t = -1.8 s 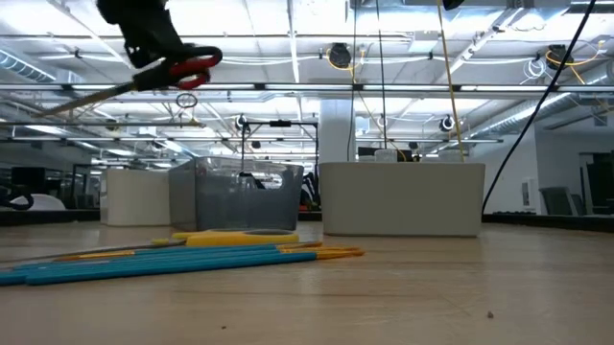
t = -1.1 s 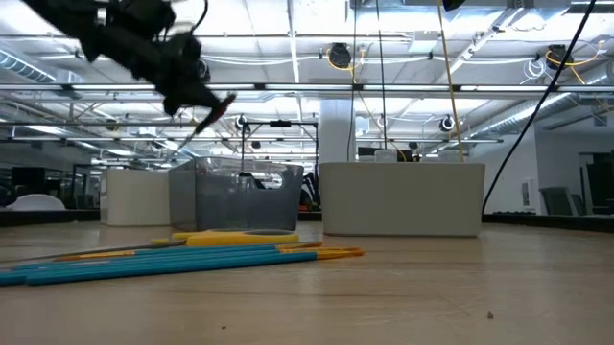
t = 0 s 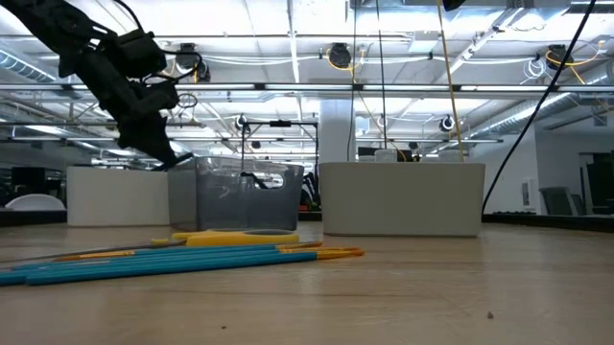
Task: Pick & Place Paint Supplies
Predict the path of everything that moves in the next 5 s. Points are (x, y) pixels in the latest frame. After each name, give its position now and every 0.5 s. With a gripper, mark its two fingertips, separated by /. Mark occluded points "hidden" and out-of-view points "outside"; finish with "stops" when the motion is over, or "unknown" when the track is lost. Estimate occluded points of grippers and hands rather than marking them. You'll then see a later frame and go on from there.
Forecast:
robot's left gripper: (177, 164)/(178, 163) (170, 171)/(174, 170) (172, 158)/(185, 156) (217, 108)/(215, 67) (201, 102)/(198, 79) (157, 135)/(182, 128) (158, 170)/(188, 162) (172, 183)/(201, 176) (190, 175)/(204, 169) (201, 170)/(207, 167) (205, 169)/(209, 167)

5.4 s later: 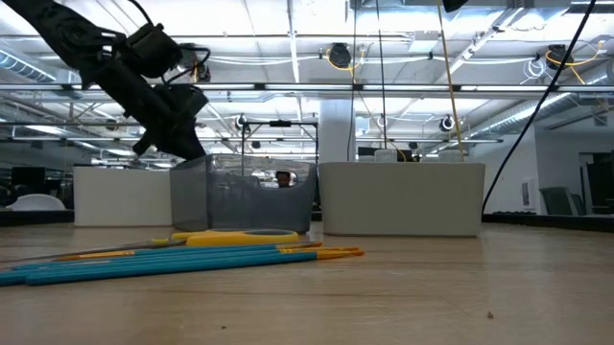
white plastic bin: (130, 196) (125, 196) (119, 196) (118, 196) (118, 196) (118, 196) (122, 196) (127, 196) (130, 196) (138, 196) (138, 196)
robot's left gripper: (207, 162)/(209, 161) (194, 148)/(196, 147) (186, 157)/(190, 155) (185, 139)/(196, 132) (75, 148)/(80, 143) (41, 156)/(42, 157) (35, 171)/(36, 171) (43, 174)/(45, 175) (55, 175)/(57, 175) (64, 169)/(64, 169) (184, 2)/outside

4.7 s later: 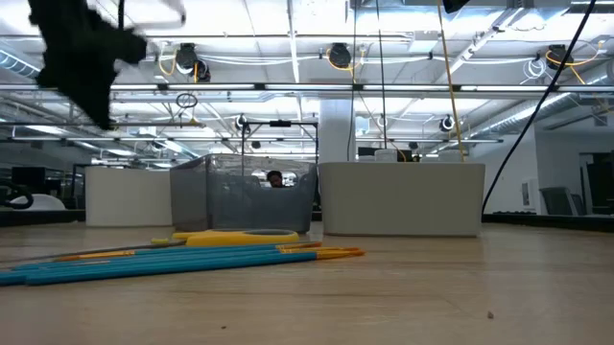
yellow scissors: (192, 241) (192, 241) (192, 241) (192, 241) (192, 241) (192, 241) (192, 241) (192, 241) (179, 241) (133, 243) (54, 245)
robot's left gripper: (102, 137)/(103, 137) outside (266, 105)/(248, 84) (279, 209)/(271, 206) (279, 217)/(269, 217) (263, 148)/(251, 150) (199, 194)/(199, 194) (188, 218)/(188, 218) (180, 243)/(179, 243) (86, 266)/(84, 267) outside

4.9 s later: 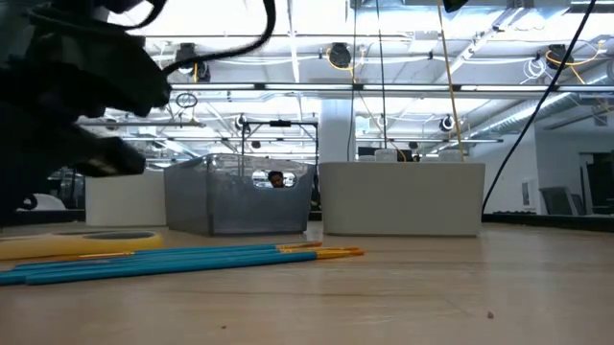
yellow scissors: (53, 245) (59, 242) (61, 242) (63, 241) (62, 215) (99, 109) (179, 57) (165, 104) (150, 151) (143, 173) (141, 176)
white plastic bin: (138, 196) (138, 196) (138, 196) (138, 196) (138, 196) (138, 196) (137, 196) (134, 196) (131, 196) (124, 196) (121, 196)
robot's left gripper: outside (101, 196)/(75, 187) (130, 220)/(120, 222) (121, 242)/(116, 245) (108, 249)/(107, 250) (161, 116)/(161, 115) (216, 39)/(216, 39) (209, 99)/(209, 99) (187, 142)/(187, 142) (174, 154)/(175, 155) (166, 163)/(172, 168)

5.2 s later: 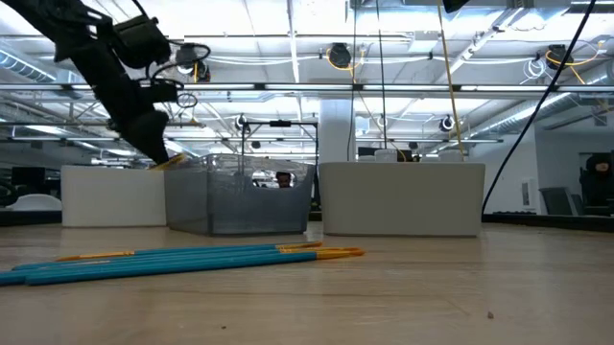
teal paintbrush: (192, 266) (192, 266) (192, 266) (192, 266) (192, 266) (191, 267) (191, 267) (197, 266) (229, 257) (253, 201) (252, 172)
wide teal paintbrush: (168, 265) (168, 265) (168, 265) (168, 265) (168, 265) (168, 265) (168, 265) (174, 262) (206, 247) (213, 245) (213, 245)
thin teal paintbrush: (169, 256) (169, 256) (169, 256) (169, 256) (169, 256) (169, 256) (169, 256) (178, 254) (223, 244) (232, 242) (232, 242)
teal paintbrush: (173, 251) (173, 251) (173, 251) (173, 251) (173, 251) (173, 251) (173, 251) (182, 249) (226, 241) (251, 238) (255, 238)
robot's left gripper: (165, 162)/(172, 165) (156, 94)/(165, 91) (129, 79)/(133, 68) (138, 74)/(143, 55) (153, 92)/(154, 71) (138, 54)/(132, 31) stops
robot's right gripper: outside outside outside outside/(366, 6) (362, 51)/(350, 63) (352, 212)/(339, 207) (359, 267)/(344, 258) (359, 309)/(351, 302) (361, 298)/(361, 298) (350, 235)/(350, 235) (232, 82)/(232, 82)

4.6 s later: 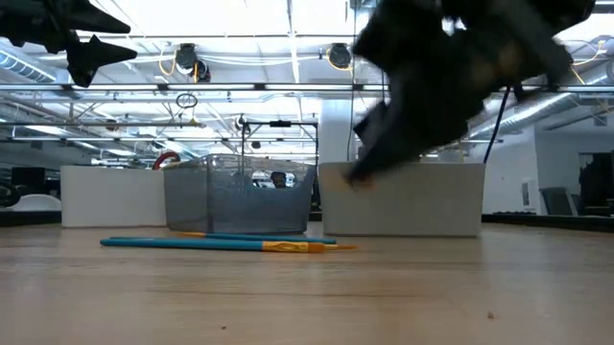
teal paintbrush: (257, 188) (250, 168) (244, 148) (248, 191) (251, 225) stops
teal paintbrush: (255, 238) (255, 238) (255, 238) (255, 238) (255, 238) (255, 238) (255, 238) (255, 238) (247, 239) (246, 199) (240, 139)
robot's right gripper: (343, 208)/(343, 208) (248, 106)/(248, 106) (282, 154)/(282, 154) (278, 154)/(284, 157) (225, 78)/(236, 92) (261, 220)/(270, 217) (293, 247)/(299, 243) (308, 261)/(311, 257) (312, 264)/(312, 264) (291, 215)/(291, 215) (268, 147)/(268, 147)

